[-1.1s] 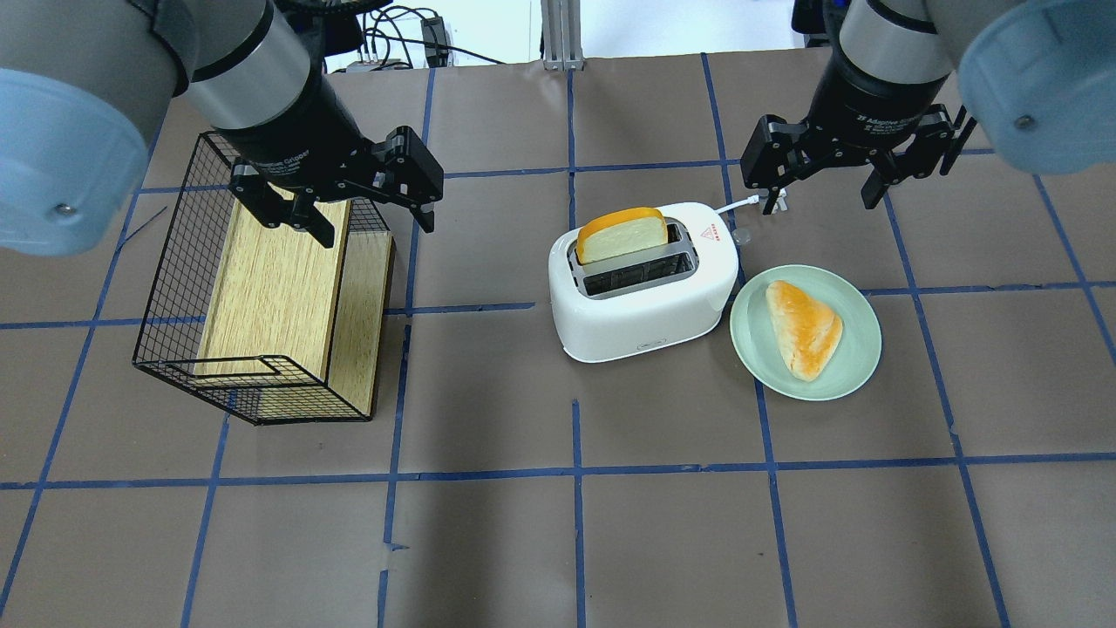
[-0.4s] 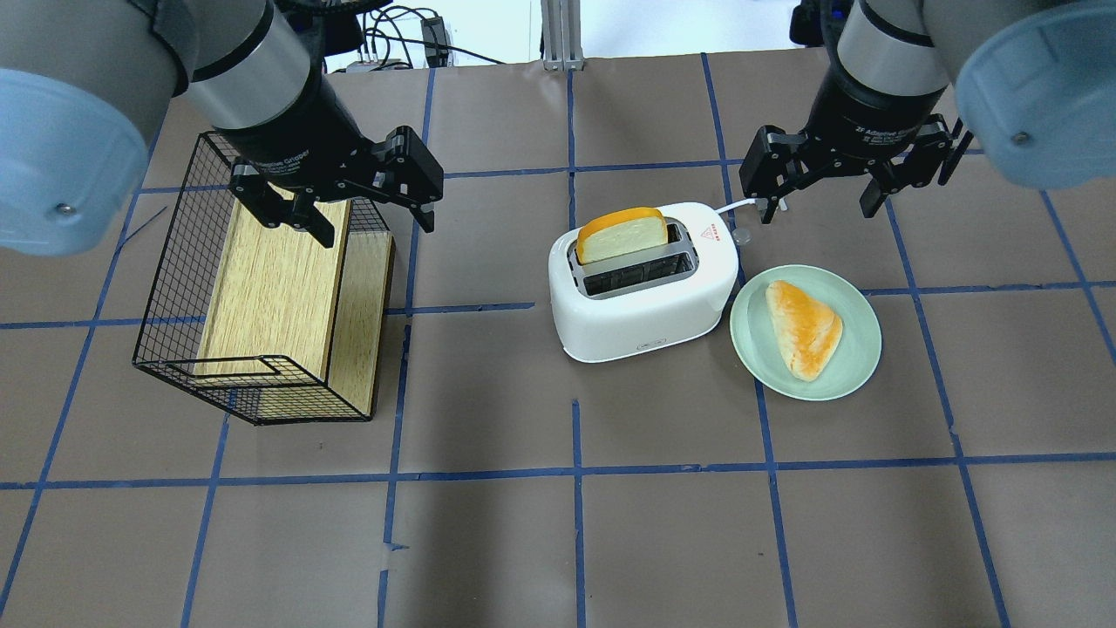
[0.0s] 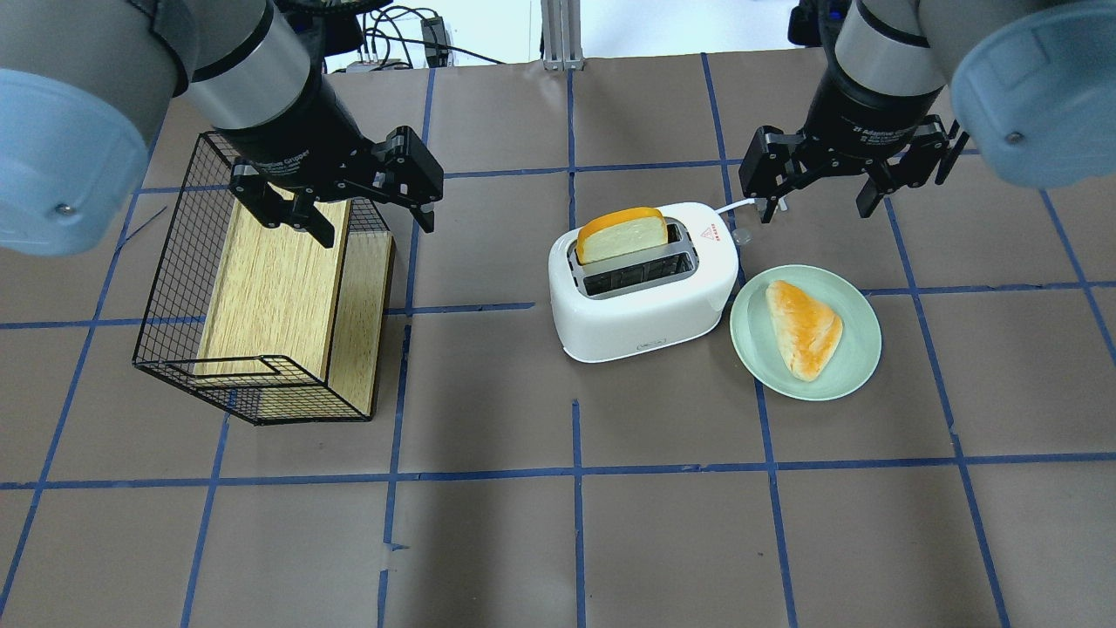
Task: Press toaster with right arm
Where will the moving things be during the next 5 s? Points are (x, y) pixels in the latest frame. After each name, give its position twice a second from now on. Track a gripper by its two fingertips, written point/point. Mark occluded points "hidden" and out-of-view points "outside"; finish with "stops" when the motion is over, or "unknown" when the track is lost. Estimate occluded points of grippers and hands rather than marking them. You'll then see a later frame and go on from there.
right gripper: (765, 222)/(863, 216) (789, 217)/(829, 215) (807, 166)/(814, 169) (789, 145)/(795, 149) (772, 170)/(777, 175) (768, 215)/(772, 220) (764, 242)/(768, 248) (762, 249)/(766, 255) (760, 256)/(764, 261) (759, 264)/(763, 270) (759, 270)/(762, 275)

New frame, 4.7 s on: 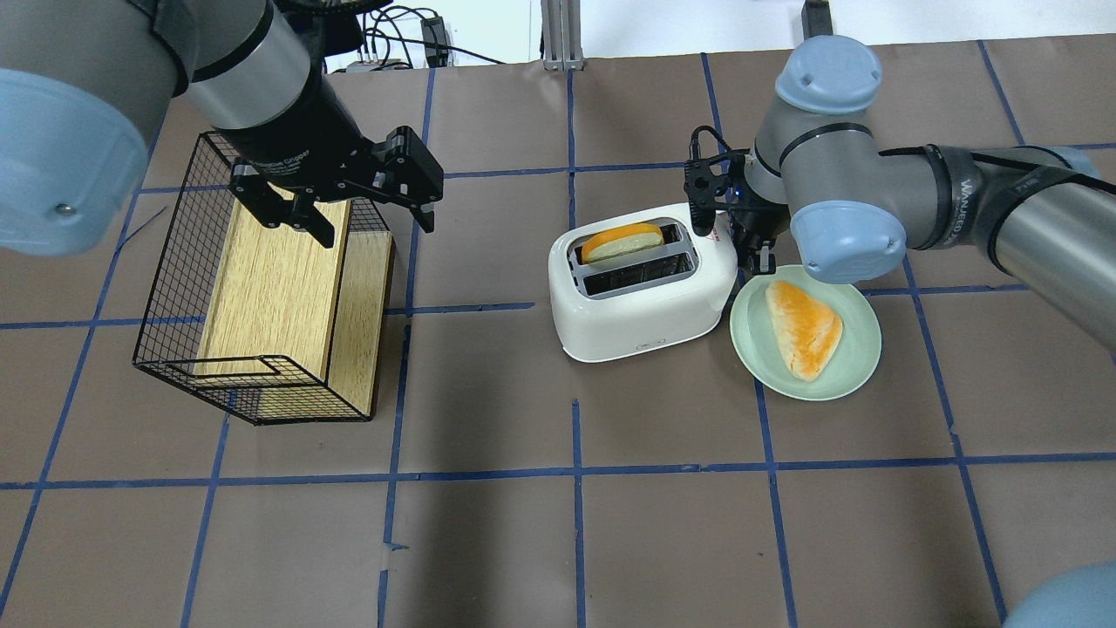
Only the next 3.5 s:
right gripper: (759, 269)/(762, 274) (759, 270)/(762, 275) (757, 231)/(761, 236) (755, 187)/(759, 192) (743, 169)/(775, 162) (731, 170)/(811, 157) (730, 162)/(830, 157) (732, 162)/(834, 157)

